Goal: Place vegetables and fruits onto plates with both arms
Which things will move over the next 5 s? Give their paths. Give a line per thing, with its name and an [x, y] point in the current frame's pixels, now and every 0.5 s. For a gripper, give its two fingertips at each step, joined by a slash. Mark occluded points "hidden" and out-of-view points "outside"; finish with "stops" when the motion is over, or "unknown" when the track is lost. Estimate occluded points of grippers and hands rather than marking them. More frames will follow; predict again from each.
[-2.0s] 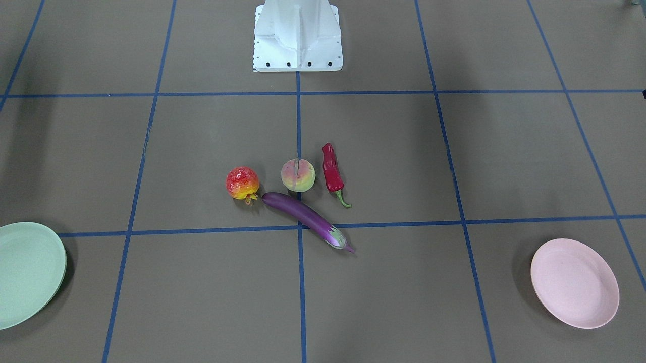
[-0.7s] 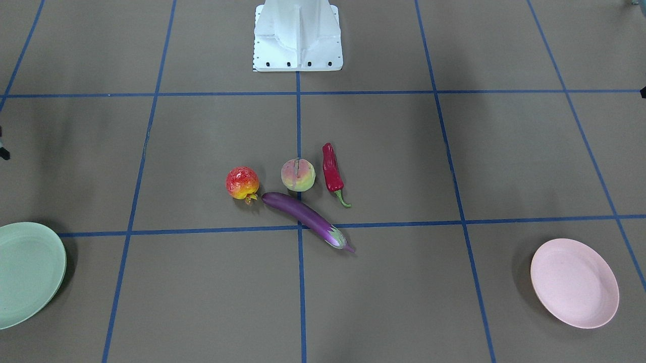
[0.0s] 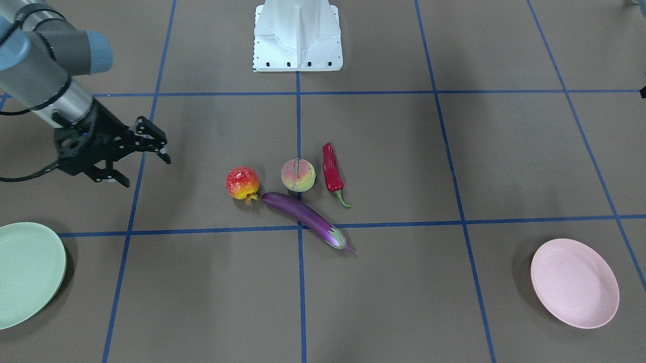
red-yellow pomegranate: [242, 184] [242, 184] [242, 184] [242, 184] [242, 184] [233, 190] [224, 197] [179, 213] [113, 233] [47, 253] [27, 261]
robot's right gripper: [169, 163]/[131, 184] [241, 168]/[203, 183] [272, 183]/[234, 194] [263, 188]/[226, 198] [259, 188]/[223, 197] [260, 185]/[227, 194] [252, 190]/[223, 198] [176, 225]/[140, 236] [85, 242]/[46, 257] [43, 256]/[7, 271] [41, 253]/outside

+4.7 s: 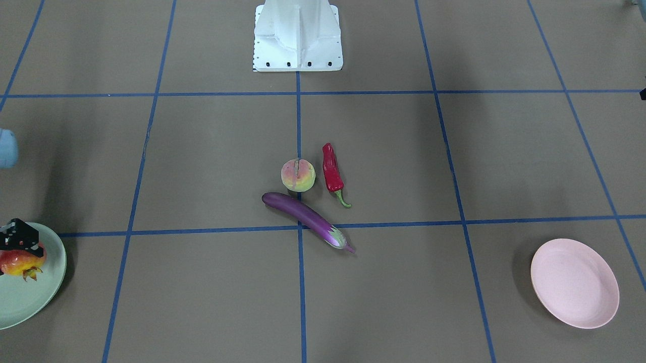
pink-green peach: [298, 175] [298, 175] [298, 175] [298, 175] [298, 175] [298, 175] [298, 175] [297, 175] [297, 175] [201, 201] [101, 228]
robot's right gripper: [37, 256]/[1, 272] [52, 251]/[8, 271] [159, 229]/[126, 244] [266, 204]/[226, 213] [324, 185]/[285, 187] [314, 184]/[277, 183] [316, 179]/[280, 179] [315, 179]/[280, 179] [313, 178]/[280, 178] [285, 190]/[248, 194] [156, 217]/[114, 230]

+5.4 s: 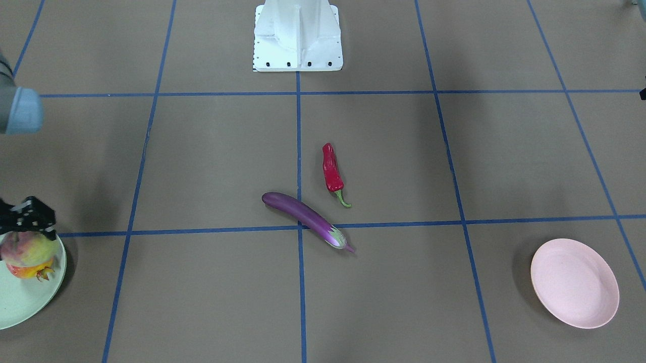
robot's left gripper: outside/[643, 97] outside/[643, 97] outside/[643, 98] outside/[644, 98] outside/[644, 99] outside/[635, 109] [579, 146]/[541, 138] [454, 147]/[417, 142] [403, 184]/[367, 171] [356, 193]/[323, 178] [329, 179]/[296, 161]
robot's right gripper: [48, 238]/[1, 256] outside outside outside outside outside outside stops

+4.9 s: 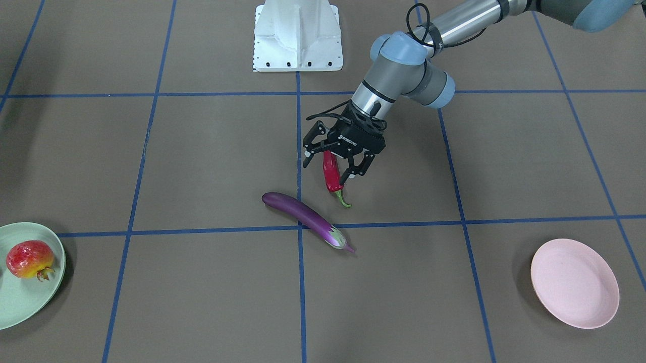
red chili pepper: [333, 173] [333, 173] [333, 173] [333, 173] [337, 174] [351, 176] [365, 177] [447, 224] [532, 272] [590, 303] [585, 295]
robot's left gripper: [339, 185]/[306, 169] [337, 175]/[302, 162] [357, 170]/[320, 165] [347, 186]/[311, 185] [345, 192]/[317, 191] [347, 190]/[333, 190] [372, 192]/[355, 191] [457, 238]/[438, 231] [564, 316]/[543, 305] [602, 328]/[580, 315] [614, 322]/[568, 299]

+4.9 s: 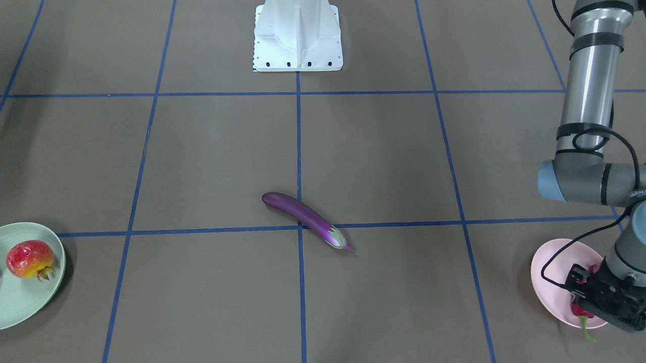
purple eggplant: [308, 219] [308, 219] [308, 219] [308, 219] [309, 219] [312, 217] [312, 220] [333, 237] [422, 276] [518, 285] [586, 292]
robot's left gripper: [613, 322]/[578, 304] [569, 307]/[520, 289] [427, 263]/[384, 258] [337, 220]/[299, 223] [327, 210]/[291, 217] [324, 207]/[289, 215] [317, 209]/[295, 214] [317, 217]/[302, 219] [427, 257]/[410, 255] [581, 279]/[562, 271] [592, 285]/[574, 276]

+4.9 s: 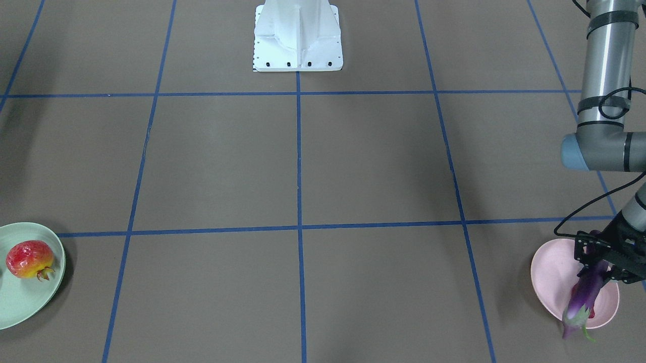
purple eggplant: [587, 291] [581, 292] [574, 293] stops
robot's left gripper: [599, 284]/[580, 275] [585, 285]/[560, 271] [609, 282]/[564, 261] outside/[632, 232] outside outside outside/[642, 111] outside/[642, 106] outside stops

